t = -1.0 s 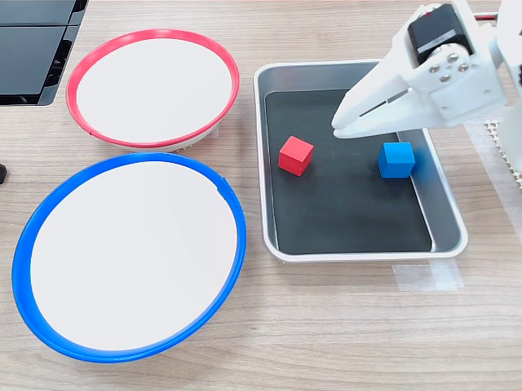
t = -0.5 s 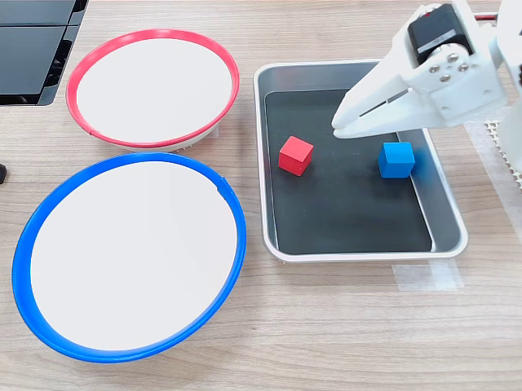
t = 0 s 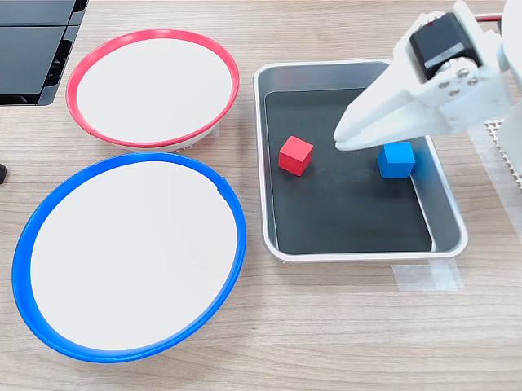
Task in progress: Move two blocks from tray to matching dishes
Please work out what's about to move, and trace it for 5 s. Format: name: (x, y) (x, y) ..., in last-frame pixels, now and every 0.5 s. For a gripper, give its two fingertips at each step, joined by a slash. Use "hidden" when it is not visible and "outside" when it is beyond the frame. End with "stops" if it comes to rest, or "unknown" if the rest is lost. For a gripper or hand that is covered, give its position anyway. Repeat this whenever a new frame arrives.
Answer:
blue cube: (396, 160) (396, 160) (396, 160) (332, 151) (162, 261) (123, 272) stops
red cube: (295, 156) (295, 156) (295, 156) (295, 156) hidden (295, 156) (295, 156) (291, 143) (257, 91) (171, 73) (143, 106)
white robot gripper: (335, 138)/(337, 147) (361, 157)/(359, 148) (387, 176)/(382, 149) (323, 169)/(335, 140) (133, 271)/(169, 253) (233, 151)/(253, 137) (290, 163)/(300, 135) (285, 166)/(296, 137) (244, 103)/(267, 86) (173, 64)/(202, 62) (238, 45)/(244, 56)

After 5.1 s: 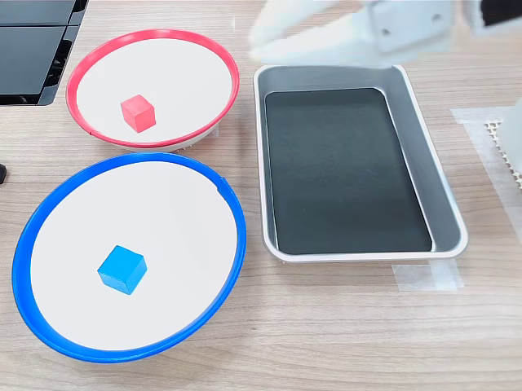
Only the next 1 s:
white robot gripper: (250, 41)/(252, 55) (330, 125)/(332, 134) (331, 127)/(334, 136)

